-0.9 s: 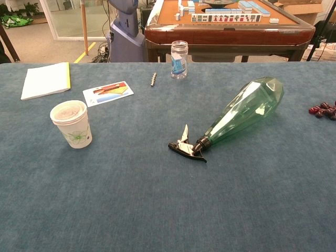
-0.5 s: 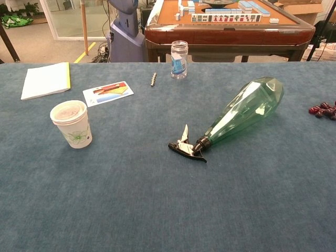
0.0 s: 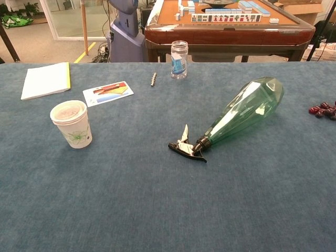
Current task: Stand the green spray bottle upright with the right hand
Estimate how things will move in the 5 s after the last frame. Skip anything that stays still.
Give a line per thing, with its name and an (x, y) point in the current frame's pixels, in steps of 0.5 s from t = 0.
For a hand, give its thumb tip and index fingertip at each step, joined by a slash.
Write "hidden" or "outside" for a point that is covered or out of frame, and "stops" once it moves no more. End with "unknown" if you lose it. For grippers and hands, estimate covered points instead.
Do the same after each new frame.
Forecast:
green spray bottle: (237, 114) (237, 114) (237, 114) (237, 114) (237, 114) (235, 112) (222, 100) (213, 83) (212, 83) (206, 90) (204, 94)
right robot hand: outside (323, 118)/(293, 79) (266, 131)/(227, 97) (240, 136)/(207, 112) (232, 139)/(208, 122) (225, 137)/(207, 125) (210, 116)/(196, 96) (199, 78)/(189, 68) (207, 61)/(194, 60) (202, 70)/(187, 69) (207, 81)/(185, 68)

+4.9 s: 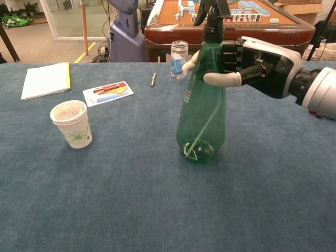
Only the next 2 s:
right robot hand: (204, 78)/(183, 70) (218, 93)/(192, 62) (220, 96)/(197, 50) outside outside

